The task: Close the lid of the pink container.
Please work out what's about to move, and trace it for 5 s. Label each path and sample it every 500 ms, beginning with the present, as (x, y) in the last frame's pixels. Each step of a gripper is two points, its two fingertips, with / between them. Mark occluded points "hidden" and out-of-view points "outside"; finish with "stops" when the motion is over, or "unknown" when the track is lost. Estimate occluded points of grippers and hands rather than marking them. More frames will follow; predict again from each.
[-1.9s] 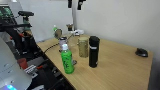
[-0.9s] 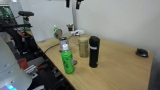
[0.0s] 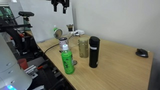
gripper: (65, 14)/(56, 12) (64, 14)/(56, 12) (59, 18)/(52, 18) (58, 20)/(51, 21) (58, 20)/(51, 21) (55, 21)/(49, 23) (56, 22)/(50, 24) (55, 25)/(52, 26) (56, 26)/(52, 28) (58, 27)/(52, 29) (57, 29)/(53, 30)

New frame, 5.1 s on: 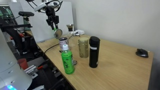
hinged lid of pink container: (58, 34) (58, 34) (58, 34) (58, 34) (58, 33) (58, 34) (59, 34) (59, 34) (60, 34) (62, 36) (63, 38)
gripper: (57, 29)/(54, 30) (60, 26)/(53, 28) (61, 28)/(54, 29) (60, 29)/(56, 30) (59, 29)/(57, 29) (59, 29)/(58, 29) (59, 29)/(58, 29) (60, 29)/(58, 30) (61, 30)/(59, 30) (62, 30)/(58, 31) (62, 30)/(58, 30)

